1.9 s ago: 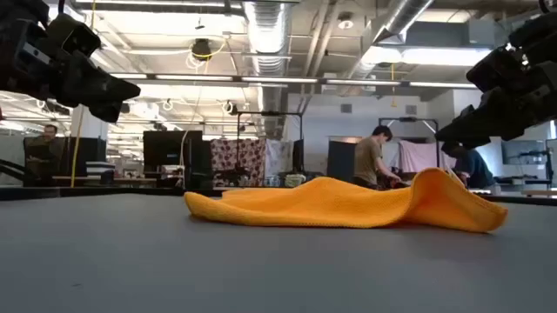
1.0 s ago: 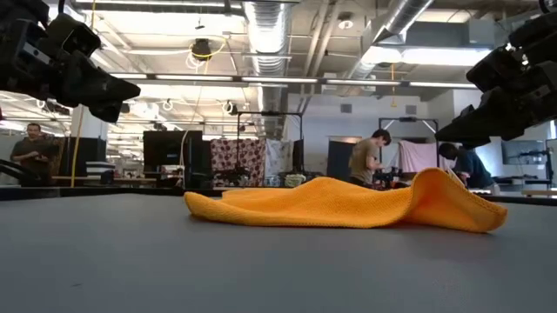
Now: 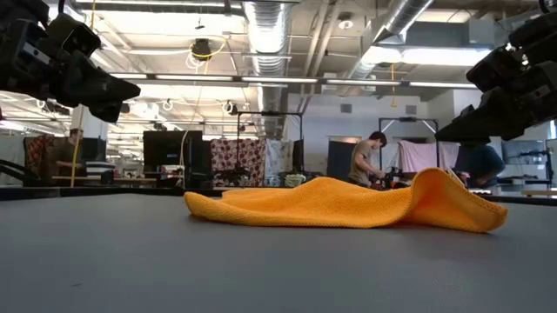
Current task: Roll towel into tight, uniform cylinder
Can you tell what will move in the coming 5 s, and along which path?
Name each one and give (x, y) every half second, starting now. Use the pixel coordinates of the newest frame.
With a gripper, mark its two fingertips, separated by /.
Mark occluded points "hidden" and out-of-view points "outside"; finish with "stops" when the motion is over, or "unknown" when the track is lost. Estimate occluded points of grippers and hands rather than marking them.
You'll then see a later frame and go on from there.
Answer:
orange towel: (352, 204) (352, 204) (352, 204) (352, 204) (352, 204) (352, 204) (354, 204) (343, 184) (298, 147) (282, 153) (276, 171)
left gripper: (140, 90)/(115, 122) (144, 66)/(115, 113) (148, 41)/(115, 103) (185, 61)/(149, 106) (219, 88)/(197, 90) (221, 141)/(225, 119) (202, 210)/(224, 198) (259, 137)/(264, 129) (271, 48)/(273, 42) (256, 64)/(259, 58) (238, 106)/(242, 100)
right gripper: (434, 136)/(454, 148) (427, 113)/(455, 133) (419, 90)/(455, 117) (408, 67)/(443, 98) (385, 55)/(419, 87) (348, 63)/(386, 87) (320, 92)/(353, 98) (341, 84)/(360, 87) (354, 62)/(389, 74) (320, 107)/(340, 112) (275, 169)/(272, 164)

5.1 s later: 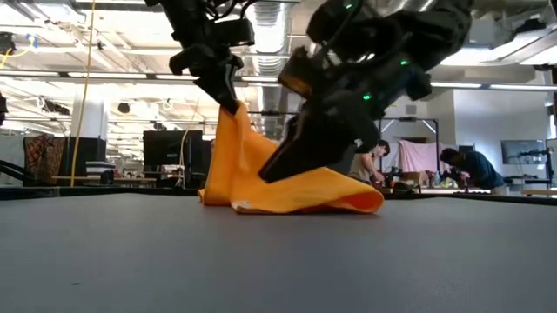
orange towel: (275, 175) (277, 182) (280, 167) (285, 135) (290, 104) (295, 112) (304, 146) (283, 204) (283, 204) (280, 203) (301, 203)
left gripper: (234, 114)/(238, 108) (233, 134)/(237, 129) (236, 115)/(239, 110) (241, 70)/(243, 65) (246, 24)/(248, 19) (213, 50)/(218, 43) (155, 124)/(165, 113) (99, 119)/(139, 106) (159, 177)/(184, 167) (193, 194)/(208, 189) (243, 165)/(248, 161)
right gripper: (265, 182)/(259, 174) (257, 204)/(250, 197) (271, 171)/(266, 166) (299, 102)/(298, 100) (328, 32)/(330, 34) (368, 18)/(370, 19) (419, 40)/(418, 36) (398, 110)/(378, 99) (355, 182)/(348, 177) (373, 190)/(364, 186) (392, 193)/(383, 189)

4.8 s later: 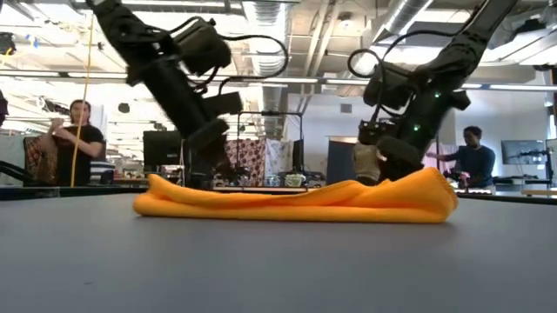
orange towel: (298, 203) (305, 203) (305, 203) (303, 202) (302, 201) (339, 199) (365, 196) (363, 197) (362, 201) (370, 201) (366, 195)
left gripper: (230, 178)/(236, 175) (262, 145)/(265, 141) (262, 159)/(265, 155) (245, 182)/(252, 178) (227, 198)/(235, 194) (202, 144)/(207, 140) (226, 120)/(230, 115) (300, 147)/(305, 143) (368, 180)/(373, 176) (375, 187)/(382, 183) (344, 165)/(351, 160)
right gripper: (390, 193)/(379, 190) (396, 192)/(387, 189) (389, 178)/(383, 173) (377, 185)/(369, 181) (372, 194)/(363, 190) (407, 188)/(401, 185) (418, 176)/(413, 173) (424, 184)/(419, 181) (440, 202)/(433, 200) (453, 202)/(445, 199) (457, 197)/(450, 195)

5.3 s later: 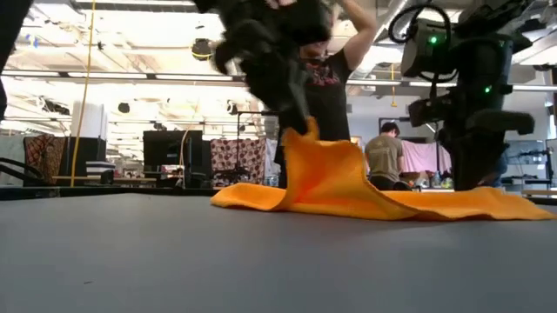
orange towel: (359, 187) (350, 188) (350, 186) (347, 185) (345, 183) (326, 145) (315, 129) (315, 145) (313, 138) (310, 117) (307, 96)
left gripper: (303, 135)/(309, 130) (240, 130)/(246, 124) (246, 122)/(252, 116) (243, 122)/(249, 116) (247, 115)/(253, 109) (241, 61)/(246, 54) (207, 56)/(213, 43) (160, 106)/(168, 82) (159, 104)/(166, 81) (188, 68)/(194, 53) (218, 32)/(222, 25)
right gripper: (463, 197)/(455, 195) (525, 191)/(500, 191) (555, 190)/(549, 188) (555, 217)/(547, 214) (555, 222)/(552, 218) (468, 124)/(463, 118) (440, 80)/(435, 75) (481, 111)/(474, 106) (474, 102)/(467, 97) (434, 67)/(428, 63) (394, 32)/(390, 28)

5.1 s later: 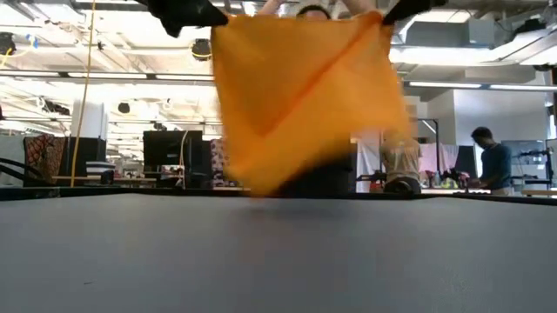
orange towel: (306, 91) (312, 96) (321, 125) (315, 139) (305, 147) (299, 157) (306, 174) (312, 190) (320, 201) stops
left gripper: (224, 25)/(228, 19) (221, 29)/(226, 23) (202, 9)/(206, 5) (175, 48)/(183, 40) (148, 103)/(159, 90) (132, 149)/(146, 132) (159, 157)/(169, 145) (186, 165)/(193, 157) (200, 163)/(198, 173) (204, 159)/(198, 166) (212, 166)/(210, 158)
right gripper: (386, 25)/(382, 21) (404, 9)/(400, 5) (416, 4)/(412, 0) (430, 35)/(424, 30) (444, 73)/(437, 67) (455, 111)/(446, 104) (448, 146)/(441, 141) (441, 182)/(435, 179) (434, 191)/(428, 188) (417, 169)/(411, 166) (399, 154)/(394, 150)

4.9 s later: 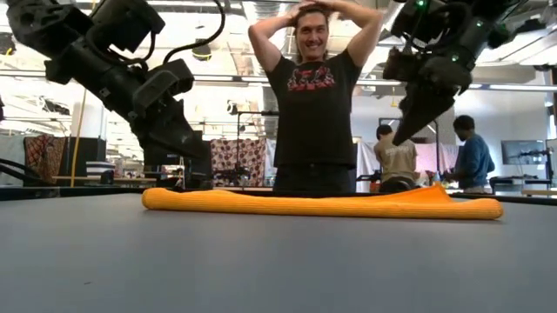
orange towel: (323, 204) (322, 204) (306, 204) (294, 204) (297, 205) (297, 205) (296, 206) (295, 206) (294, 202) (302, 195) (299, 206)
left gripper: (205, 157)/(200, 148) (240, 199)/(245, 197) (217, 203)/(223, 201) (198, 172)/(205, 169) (256, 152)/(260, 148) (329, 187)/(338, 183) (343, 204)/(354, 199) (325, 195)/(335, 189) (279, 130)/(272, 131) (282, 83)/(238, 103) (291, 158)/(300, 151)
right gripper: (397, 146)/(393, 143) (407, 183)/(398, 180) (409, 204)/(402, 201) (387, 181)/(381, 177) (390, 159)/(381, 156) (431, 178)/(413, 174) (436, 197)/(418, 189) (427, 209)/(414, 199) (411, 199)/(404, 191) (386, 182)/(379, 175) (383, 210)/(375, 203)

